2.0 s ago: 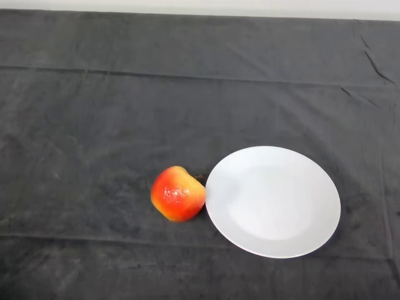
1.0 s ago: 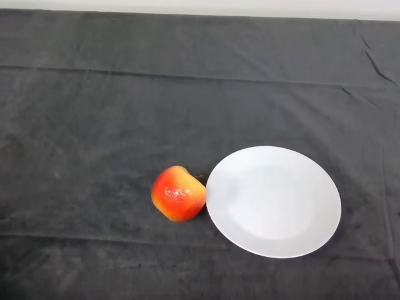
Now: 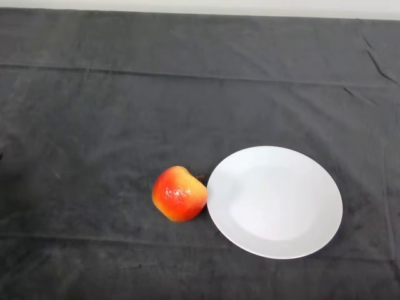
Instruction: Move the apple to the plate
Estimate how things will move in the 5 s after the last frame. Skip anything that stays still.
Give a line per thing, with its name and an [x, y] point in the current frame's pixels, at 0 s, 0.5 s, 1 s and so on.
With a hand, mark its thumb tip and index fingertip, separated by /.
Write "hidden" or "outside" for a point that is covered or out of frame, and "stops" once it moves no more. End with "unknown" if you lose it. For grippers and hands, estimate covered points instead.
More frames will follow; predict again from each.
red and yellow apple: [178, 194] [178, 194] [178, 194] [178, 194] [178, 194] [178, 194] [181, 189] [180, 187] [174, 176] [180, 160] [220, 173]
black robot hand: outside [75, 141]/[0, 28] [131, 172]/[36, 47] [164, 199]/[104, 64] [180, 220]/[137, 84] [192, 238]/[157, 114] [206, 234]/[174, 107] [207, 216]/[209, 159] [203, 205]/[202, 150] [209, 189]/[209, 131] [247, 204]/[254, 146]

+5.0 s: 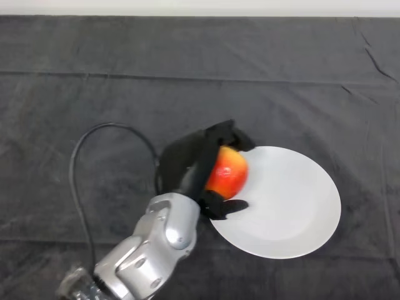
red and yellow apple: [220, 173] [261, 184] [280, 201] [286, 197] [281, 193] [249, 186] [238, 187] stops
black robot hand: [247, 204]/[254, 146] [282, 221]/[298, 163] [298, 238]/[318, 182] [305, 243]/[317, 121] [286, 227]/[297, 92] [230, 159]/[207, 9] [129, 127]/[46, 0] [34, 118]/[0, 6] outside outside outside

